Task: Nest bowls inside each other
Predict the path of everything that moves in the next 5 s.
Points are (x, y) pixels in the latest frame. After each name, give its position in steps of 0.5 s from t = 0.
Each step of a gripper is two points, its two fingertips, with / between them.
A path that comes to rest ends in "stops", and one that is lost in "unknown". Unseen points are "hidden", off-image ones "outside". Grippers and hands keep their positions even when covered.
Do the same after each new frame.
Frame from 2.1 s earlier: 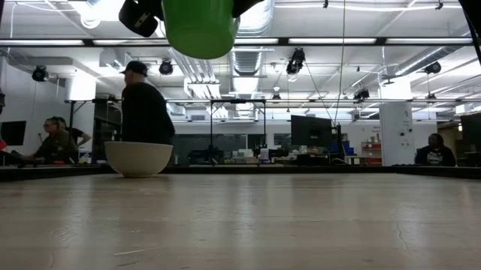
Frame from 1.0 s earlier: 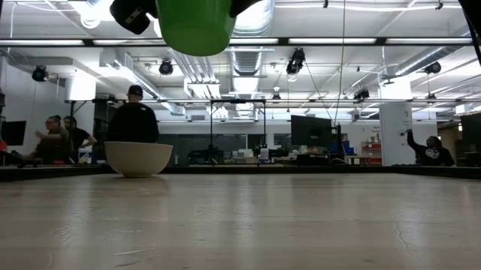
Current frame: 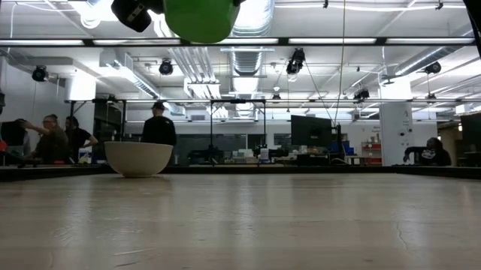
green bowl: (201, 3) (199, 4) (199, 5) (197, 2) (195, 2) (193, 2) (196, 2) (196, 5) (193, 13) (192, 21) (189, 24)
robot's left gripper: (167, 10)/(171, 5) (169, 13)/(169, 13) (170, 15)/(170, 15) (169, 15)/(169, 15) (168, 15)/(169, 15) (168, 16)/(168, 16) (170, 17)/(170, 17) (178, 13)/(178, 13) (165, 32)/(166, 32) (170, 38)/(170, 38) (168, 37)/(169, 37)
robot's right gripper: (236, 3)/(235, 3) (233, 0)/(233, 0) outside outside outside outside outside outside outside outside outside

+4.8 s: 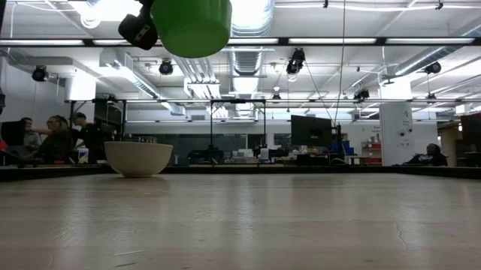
green bowl: (191, 22) (185, 26) (178, 32) (165, 49) (158, 67) (148, 90) (142, 105) (141, 114) (142, 128) (142, 132) (138, 137)
robot's left gripper: (169, 38)/(169, 37) (167, 37)/(167, 37) (159, 40)/(159, 40) (145, 48)/(145, 48) (136, 59)/(137, 59) (131, 90)/(131, 90) (121, 99)/(121, 99) (122, 109)/(122, 109) (115, 125)/(115, 125) (121, 127)/(122, 127) (117, 128)/(120, 128)

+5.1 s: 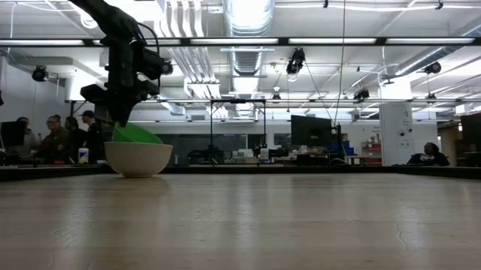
green bowl: (138, 138) (136, 139) (136, 140) (137, 139) (139, 140) (140, 150) stops
robot's left gripper: (117, 128)/(121, 128) (118, 129)/(122, 128) (97, 148)/(101, 147) (124, 127)/(129, 126) (123, 125)/(127, 124) (115, 133)/(120, 132) (120, 131)/(125, 129) (149, 118)/(153, 115) (175, 74)/(178, 71) (185, 48)/(186, 44) (192, 33)/(193, 29)

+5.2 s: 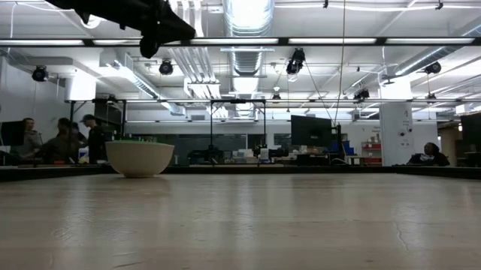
robot's left gripper: (192, 31)/(193, 27) (191, 43)/(192, 39) (190, 44)/(192, 39) (192, 39)/(193, 35) (194, 35)/(194, 30) (183, 23)/(182, 18) (168, 50)/(167, 45) (159, 58)/(157, 54) (154, 70)/(152, 66) (148, 80)/(146, 76) (147, 80)/(145, 76)
robot's right gripper: outside outside outside outside outside outside outside outside outside (373, 6)/(370, 10) (382, 12)/(379, 15)

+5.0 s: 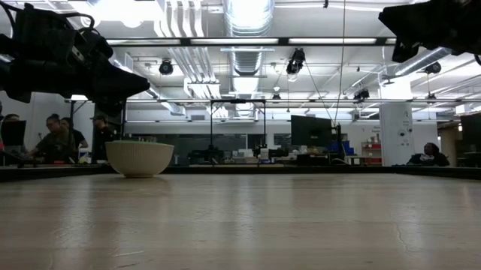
robot's left gripper: (147, 80)/(145, 76) (146, 77)/(144, 73) (144, 72)/(142, 68) (143, 70)/(141, 66) (143, 70)/(141, 66) (143, 76)/(141, 72) (142, 96)/(140, 92) stops
robot's right gripper: (382, 12)/(379, 15) (385, 22)/(382, 26) (385, 26)/(382, 29) (383, 37)/(380, 40) (383, 40)/(380, 43) (380, 48)/(377, 52) stops

